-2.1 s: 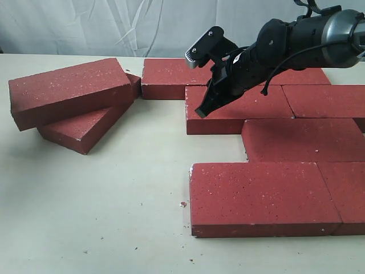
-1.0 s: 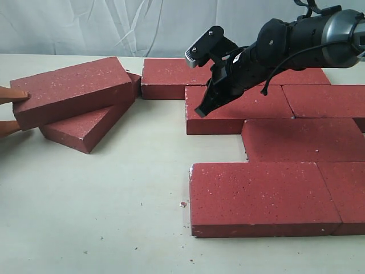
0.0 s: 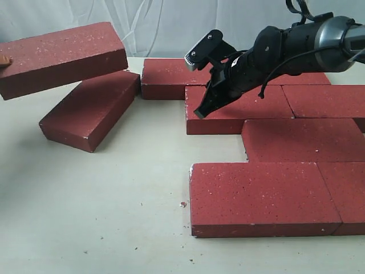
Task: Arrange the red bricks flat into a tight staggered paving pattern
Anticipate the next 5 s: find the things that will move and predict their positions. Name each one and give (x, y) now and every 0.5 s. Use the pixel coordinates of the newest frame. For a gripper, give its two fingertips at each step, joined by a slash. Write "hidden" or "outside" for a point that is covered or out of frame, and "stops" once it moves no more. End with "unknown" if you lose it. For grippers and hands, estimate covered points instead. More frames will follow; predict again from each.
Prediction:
red brick: (62, 60) (127, 81) (171, 104) (168, 109) (141, 107) (118, 131) (104, 150) (103, 161) stops
robot's left gripper: (7, 82)/(11, 61) (75, 90)/(82, 74) (125, 113)/(132, 96) (118, 121)/(129, 106) (84, 95)/(92, 77) (57, 131)/(69, 116) (47, 145)/(60, 130) (26, 144)/(48, 128) outside (13, 124)/(13, 124) (41, 147)/(41, 147)
robot's right gripper: (206, 98)/(206, 98) (258, 100)/(258, 100) (277, 100)/(277, 100) (276, 96)/(276, 96) (276, 95)/(276, 95) (274, 92)/(274, 92) (272, 90)/(272, 90) (271, 88)/(271, 88) (247, 92)/(247, 92) (188, 129)/(188, 129) (187, 150)/(187, 150)

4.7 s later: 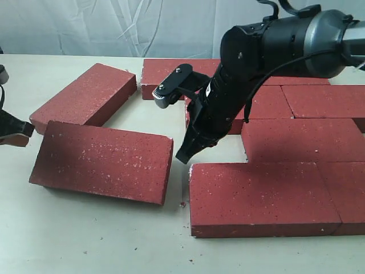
red brick: (103, 162) (108, 161) (120, 164) (121, 168) (122, 170) (123, 169) (123, 168) (123, 167) (123, 166) (125, 161) (126, 156)
red brick: (85, 104) (85, 104) (86, 103) (86, 103) (86, 103) (86, 103) (86, 103) (86, 102) (87, 100) (88, 98) (88, 96)
robot's left gripper: (24, 141)/(24, 141) (50, 150)/(50, 150) (57, 160)/(58, 160) (57, 145)/(57, 145) (56, 130)/(56, 130) (55, 156)/(56, 156) (60, 173)/(60, 173) (61, 164)/(61, 164) (50, 162)/(50, 162) (63, 165)/(63, 165) (69, 154)/(69, 154)
robot's right gripper: (194, 147)/(194, 147) (183, 144)/(183, 144) (189, 138)/(189, 138) (193, 133)/(193, 133) (171, 130)/(171, 130) (145, 205)/(145, 205) (152, 202)/(152, 202) (154, 195)/(154, 195) (151, 207)/(151, 207) (153, 190)/(153, 190) (156, 186)/(156, 186)

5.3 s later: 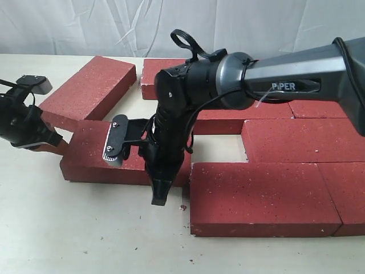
red brick: (127, 154) (135, 151) (135, 151) (134, 151) (130, 153) (127, 155) (127, 149) stops
robot's left gripper: (69, 153)/(70, 153) (70, 166)/(70, 166) (59, 165)/(59, 165) (63, 160)/(63, 160) (66, 165)/(66, 165) (65, 160)/(65, 160) (67, 153)/(67, 153) (70, 148)/(70, 148) (66, 146)/(66, 146) (69, 144)/(69, 145) (70, 148)/(70, 148)
robot's right gripper: (157, 181)/(157, 181) (158, 173)/(158, 173) (212, 115)/(212, 115) (204, 128)/(204, 128) (191, 139)/(191, 139) (191, 151)/(191, 151) (190, 148)/(190, 148) (195, 153)/(195, 153) (188, 155)/(188, 155) (198, 150)/(198, 150) (168, 141)/(168, 141)

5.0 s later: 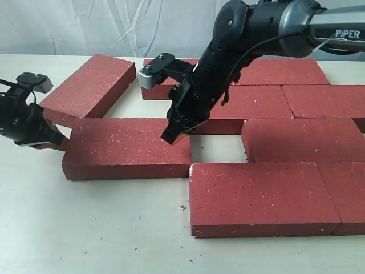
red brick: (128, 148) (128, 150) (126, 149) (126, 149) (127, 149) (128, 150) (131, 150) (135, 151) (137, 150) (143, 149) (159, 148)
robot's left gripper: (70, 148)/(70, 148) (69, 151)/(70, 151) (68, 149)/(68, 149) (67, 148)/(67, 148) (69, 150)/(69, 150) (70, 150)/(70, 150) (72, 148)/(72, 148) (74, 151)/(74, 151) (72, 150)/(72, 150) (80, 155)/(80, 155) (100, 154)/(100, 155)
robot's right gripper: (168, 141)/(168, 141) (170, 104)/(170, 104) (169, 117)/(169, 117) (171, 114)/(171, 114) (159, 168)/(159, 168) (167, 181)/(167, 181) (173, 176)/(173, 176) (179, 172)/(179, 172) (192, 159)/(192, 159) (230, 100)/(230, 100) (239, 100)/(239, 100)

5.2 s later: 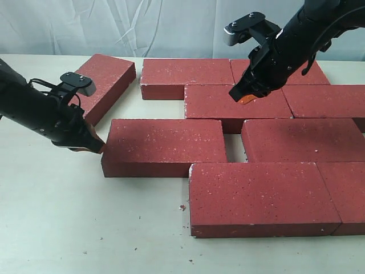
red brick: (165, 148) (167, 147) (169, 147) (181, 148) (191, 148) stops
robot's left gripper: (104, 151)/(104, 151) (106, 149)/(106, 149) (108, 150)/(108, 151) (129, 152)/(129, 152) (134, 153)/(134, 153) (122, 164)/(122, 164) (121, 158)/(121, 158) (129, 156)/(129, 156) (108, 148)/(109, 148) (97, 37)/(97, 37) (99, 38)/(99, 38)
robot's right gripper: (239, 100)/(239, 100) (239, 100)/(239, 100) (239, 100)/(239, 100) (239, 100)/(239, 100) (238, 99)/(238, 99) (236, 98)/(236, 98) (232, 103)/(232, 103) (232, 102)/(232, 102) (233, 101)/(233, 101) (231, 97)/(231, 97) (229, 94)/(229, 94)

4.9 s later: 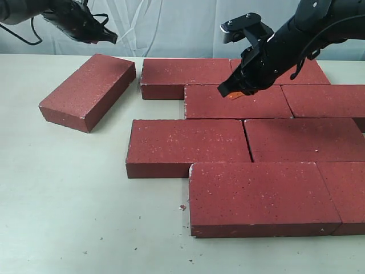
red brick: (89, 91) (89, 91) (89, 91) (89, 91) (86, 92) (84, 94) (82, 96) (72, 104) (60, 113) stops
robot's left gripper: (98, 40)/(98, 40) (114, 41)/(115, 41) (122, 44)/(123, 44) (123, 54)/(124, 55) (109, 51)/(110, 51) (126, 34)/(126, 35) (123, 58)/(124, 59) (108, 69)/(109, 69) (106, 61)/(106, 61) (61, 64)/(62, 64) (94, 79)/(94, 79)
robot's right gripper: (229, 95)/(229, 95) (229, 94)/(229, 94) (228, 93)/(228, 93) (228, 93)/(228, 93) (228, 89)/(228, 89) stops

